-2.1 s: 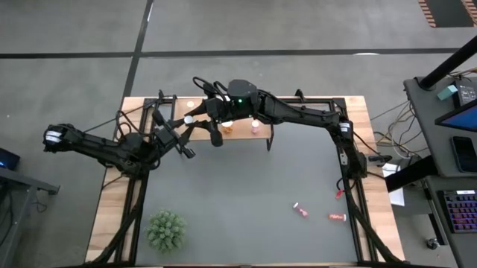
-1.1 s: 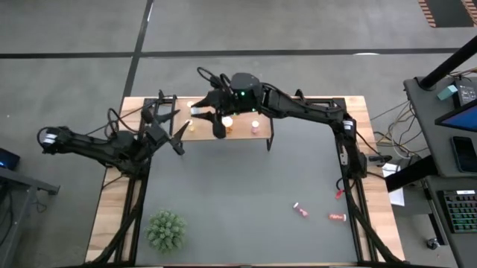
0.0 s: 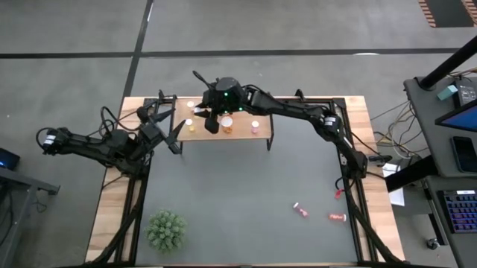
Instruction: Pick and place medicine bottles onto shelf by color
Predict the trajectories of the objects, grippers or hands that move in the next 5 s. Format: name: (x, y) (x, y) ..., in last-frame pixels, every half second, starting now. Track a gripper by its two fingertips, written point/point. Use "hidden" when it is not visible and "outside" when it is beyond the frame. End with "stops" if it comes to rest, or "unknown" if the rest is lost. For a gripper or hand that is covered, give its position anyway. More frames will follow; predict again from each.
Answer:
robot's left gripper: (176, 109)/(185, 119) (176, 109)/(185, 119) (176, 109)/(185, 119) (176, 109)/(185, 119) (181, 112)/(189, 122) (206, 141)/(208, 150) (206, 119)/(206, 119) (205, 112)/(205, 112) (203, 113)/(203, 113) (200, 112)/(200, 112) (200, 109)/(200, 109)
robot's right gripper: (195, 112)/(196, 107) (198, 116)/(199, 111) (200, 114)/(201, 109) (199, 115)/(201, 107) (220, 124)/(221, 115) (250, 160)/(250, 154) (264, 161)/(263, 156) stops

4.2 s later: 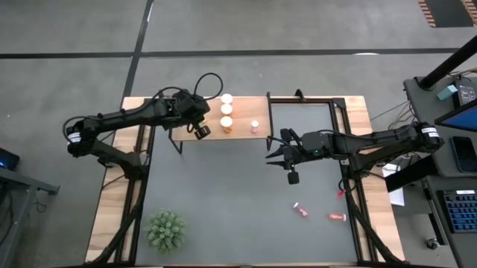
yellow bottle with white cap: (203, 118) hidden hidden hidden hidden hidden hidden (190, 115) stops
robot's left gripper: (202, 113)/(202, 113) (199, 112)/(199, 112) (200, 110)/(200, 110) (196, 111)/(196, 111) (191, 111)/(191, 111) (191, 111)/(191, 111) (193, 108)/(193, 108) (222, 136)/(222, 136) (229, 181)/(229, 181) (229, 188)/(229, 188) (229, 189)/(229, 189)
robot's right gripper: (266, 162)/(265, 159) (266, 162)/(265, 159) (266, 162)/(265, 159) (266, 162)/(265, 159) (266, 162)/(265, 159) (266, 162)/(265, 159) (266, 162)/(265, 159) (269, 170)/(269, 166) (282, 201)/(281, 198) (297, 210)/(297, 207) (302, 213)/(306, 204)

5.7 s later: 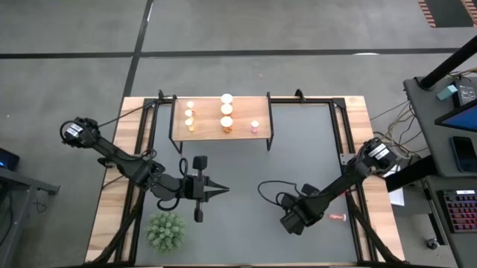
pink bottle with white cap: hidden (277, 206) (265, 196) (262, 195) (262, 195) (261, 196) (260, 193) (259, 191) (259, 190) (260, 189) (262, 171)
robot's left gripper: (229, 189)/(229, 189) (230, 194)/(230, 194) (234, 196)/(234, 196) (246, 191)/(246, 201) (260, 192)/(261, 204) (260, 196)/(260, 200) (258, 192)/(258, 197) (257, 189)/(257, 194) (257, 189)/(258, 194) (257, 189)/(258, 194) (249, 180)/(250, 191)
robot's right gripper: (297, 213)/(300, 207) (280, 209)/(281, 204) (260, 199)/(260, 194) (257, 199)/(257, 194) (257, 199)/(257, 193) (257, 199)/(257, 193) (260, 200)/(260, 188) (263, 198)/(262, 185) (257, 194)/(257, 184) (257, 193)/(257, 187) (259, 177)/(260, 171)

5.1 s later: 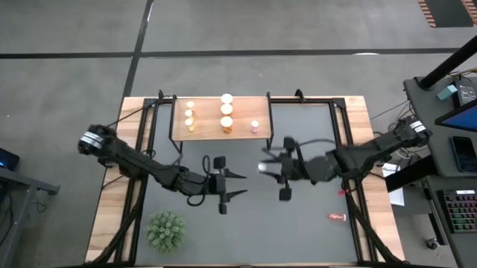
pink bottle with white cap: (262, 168) (258, 115) (254, 106) (252, 110) (255, 111) stops
robot's left gripper: (247, 179)/(247, 189) (231, 165)/(231, 177) (213, 152)/(214, 164) (207, 149)/(209, 161) stops
robot's right gripper: (259, 171)/(260, 165) (256, 117)/(257, 111) (250, 103)/(250, 98) (250, 109)/(250, 104) (254, 109)/(254, 104) (254, 108)/(254, 103) (254, 108)/(254, 104) (252, 110)/(253, 105) (253, 112)/(253, 104) (256, 106)/(257, 96) (272, 149)/(272, 140)

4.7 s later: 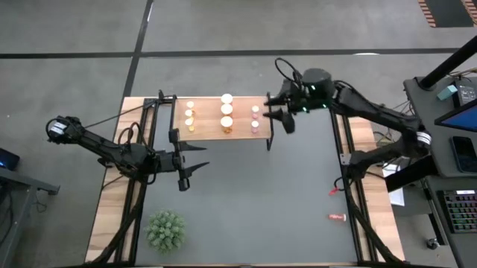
pink bottle with white cap: (338, 217) (338, 217) (338, 217) hidden hidden hidden (267, 188) (264, 187) (256, 190) stops
robot's left gripper: (207, 149)/(209, 161) (207, 150)/(209, 161) (208, 151)/(210, 162) (210, 152)/(212, 164) (210, 152)/(212, 164) (210, 152)/(212, 164) (210, 155)/(211, 167) (221, 169)/(220, 182) (240, 181)/(240, 193) (247, 182)/(247, 194) (248, 181)/(248, 194)
robot's right gripper: (262, 113)/(263, 103) (278, 177)/(279, 169) (323, 211)/(327, 201) (333, 222)/(333, 212) (334, 221)/(335, 211) (331, 219)/(332, 215) (275, 187)/(277, 182) (271, 188)/(271, 183) (256, 194)/(255, 188) stops

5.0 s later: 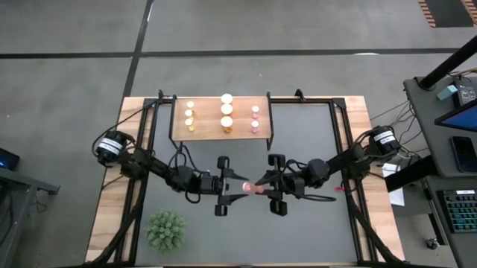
pink bottle with white cap: (253, 188) (253, 188) (253, 188) (236, 181) (235, 181) (234, 181) (233, 181) (233, 182) (233, 182) (234, 181) (245, 177)
robot's left gripper: (248, 181)/(248, 194) (248, 180)/(248, 192) (248, 182)/(248, 190) (244, 176)/(245, 183) (243, 178)/(243, 183) (240, 177)/(240, 183) (240, 177)/(240, 183) (240, 177)/(240, 183) (240, 176)/(240, 184) (238, 174)/(238, 187) (229, 175)/(229, 187)
robot's right gripper: (256, 191)/(256, 186) (256, 191)/(256, 186) (256, 192)/(256, 185) (254, 189)/(254, 176) (250, 181)/(252, 169) (236, 186)/(236, 174) (230, 190)/(229, 178) (228, 185)/(227, 178) (228, 184)/(227, 178) (228, 184)/(227, 179) (242, 179)/(242, 175)

